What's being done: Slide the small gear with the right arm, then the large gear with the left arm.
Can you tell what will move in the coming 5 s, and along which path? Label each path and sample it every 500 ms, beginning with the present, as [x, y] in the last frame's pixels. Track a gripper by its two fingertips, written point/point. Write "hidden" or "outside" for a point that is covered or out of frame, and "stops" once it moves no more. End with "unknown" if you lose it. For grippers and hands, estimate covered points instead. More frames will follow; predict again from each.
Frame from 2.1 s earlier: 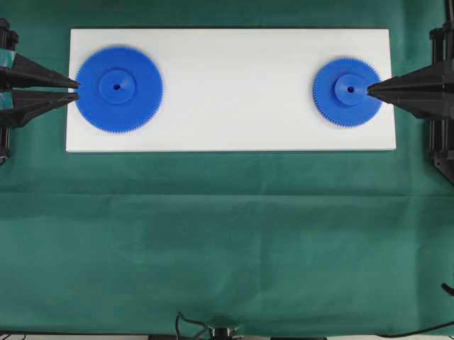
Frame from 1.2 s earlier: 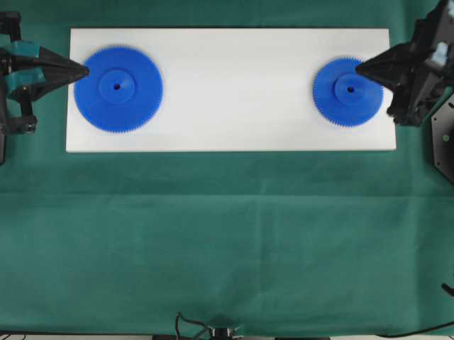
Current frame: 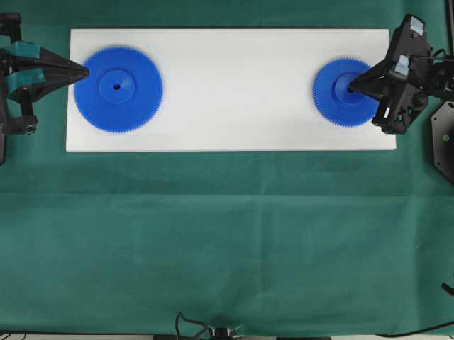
small blue gear: [348, 92] [343, 91] [324, 98] [277, 97] [192, 87] [179, 90] [179, 90] [230, 90] [302, 89] [348, 95] [355, 96]
large blue gear: [118, 89] [118, 89] [118, 89] [117, 89] [115, 89] [102, 90] stops
right gripper: [349, 85]/[350, 88] [343, 86]/[343, 89] [322, 92]/[323, 95] [274, 92]/[275, 95] [187, 81]/[188, 84] [174, 84]/[175, 87] [174, 84]/[175, 87] [226, 85]/[227, 88] [301, 82]/[301, 85] [349, 83]/[350, 86] [357, 84]/[358, 86]

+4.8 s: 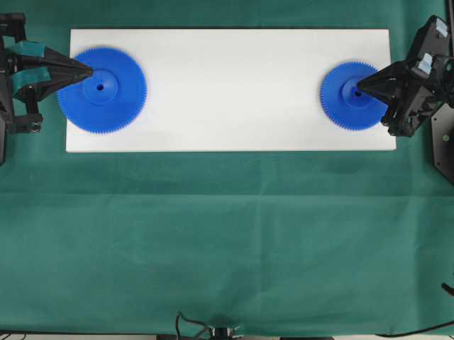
large blue gear: [102, 90] [102, 90] [102, 90] [102, 90] [102, 90] [102, 90] [102, 90] [102, 90] [116, 85] [133, 80] [188, 76]
left gripper: [93, 70]/[93, 74] [93, 70]/[93, 73] [93, 70]/[93, 73] [93, 69]/[93, 73] [96, 77]/[96, 80] [101, 84]/[100, 87] [101, 85]/[101, 88] [103, 84]/[102, 87] [118, 80]/[117, 83] [135, 74]/[134, 77] [192, 70]/[191, 73]
right gripper: [357, 84]/[358, 86] [357, 84]/[358, 86] [352, 72]/[352, 75] [353, 58]/[353, 61] [353, 53]/[353, 57] [351, 55]/[351, 59] stops

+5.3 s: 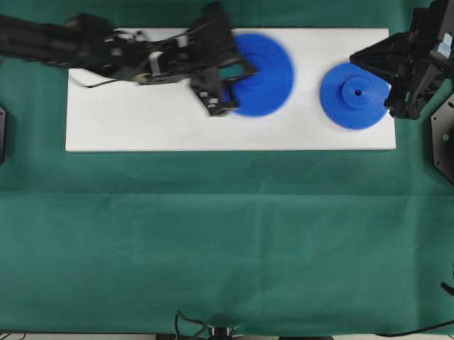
small blue gear: [355, 96] [374, 99] stops
large blue gear: [252, 74] [301, 84] [301, 84] [300, 85] [299, 86] [216, 87] [145, 89] [103, 91] [100, 91] stops
left gripper: [257, 69]/[256, 72] [307, 78]/[306, 81] [306, 79]/[306, 82] [305, 79]/[305, 83] [304, 80]/[304, 84] [220, 81]/[219, 85] [147, 83]/[147, 87] [105, 85]/[104, 88] [102, 85]/[101, 88] [101, 81]/[100, 84] [108, 68]/[108, 71]

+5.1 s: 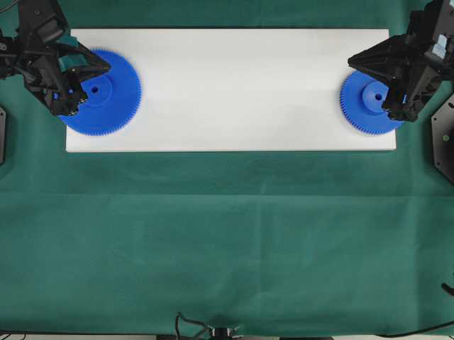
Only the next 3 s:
left gripper: [110, 66]/[109, 69] [110, 66]/[109, 69] [111, 66]/[111, 69] [112, 66]/[111, 69] [113, 71]/[113, 73] [119, 90]/[118, 92] [126, 115]/[125, 118]
right gripper: [348, 60]/[348, 63] [348, 60]/[348, 63] [348, 60]/[348, 63] [348, 60]/[348, 63] [347, 64]/[347, 67] [343, 81]/[343, 84] [338, 103]/[338, 107]

